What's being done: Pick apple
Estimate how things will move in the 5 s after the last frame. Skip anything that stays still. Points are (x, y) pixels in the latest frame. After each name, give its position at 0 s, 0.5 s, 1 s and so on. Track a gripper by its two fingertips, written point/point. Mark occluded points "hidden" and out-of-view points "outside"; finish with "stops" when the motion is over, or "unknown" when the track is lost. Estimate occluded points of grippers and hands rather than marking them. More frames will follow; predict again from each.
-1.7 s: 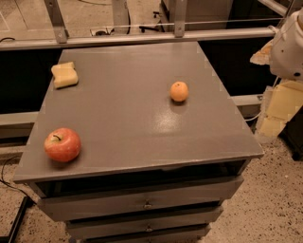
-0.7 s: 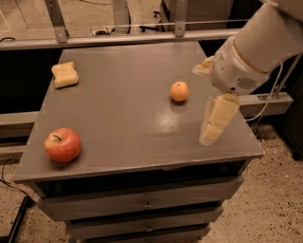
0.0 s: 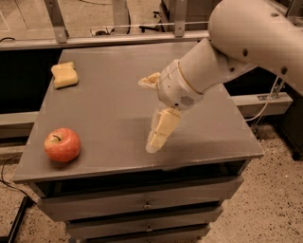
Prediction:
red apple: (62, 145) (62, 145) (62, 145) (62, 145) (62, 145) (62, 145) (62, 145) (67, 106) (90, 58) (113, 48) (129, 39)
robot gripper: (151, 150)/(140, 83) (137, 153)/(129, 87) (118, 157)/(114, 90) (96, 161)/(96, 96) (72, 168)/(77, 104) (60, 173)/(69, 111) (52, 166)/(61, 118) (50, 140)/(54, 121) (53, 122)/(53, 119) (61, 121)/(61, 117) (82, 115)/(82, 112)

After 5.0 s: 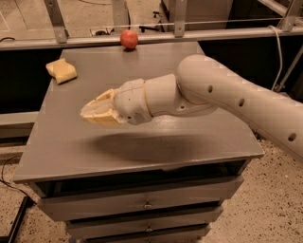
robot gripper: (82, 115)/(82, 112) (86, 112)/(87, 105) (90, 126)/(97, 83) (95, 138)/(104, 72) (104, 134)/(115, 63) (114, 117)/(129, 51) (125, 89)/(147, 29) (122, 73)/(149, 18) (118, 63)/(145, 15) (119, 56)/(146, 13) (118, 56)/(146, 16)

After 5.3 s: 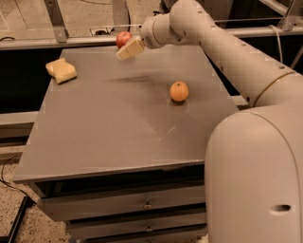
red apple: (125, 42) (125, 42) (125, 42) (125, 42) (125, 42) (125, 41) (123, 39) (125, 31) (127, 22) (137, 17) (145, 20)
robot gripper: (118, 56)/(146, 19) (114, 58)/(141, 23) (112, 58)/(137, 27) (110, 58)/(134, 30) (108, 56)/(131, 31) (111, 52)/(128, 33) (115, 46)/(125, 34) (117, 38)/(126, 27) (119, 31)/(130, 18) (129, 27)/(140, 13) (137, 31)/(148, 15)

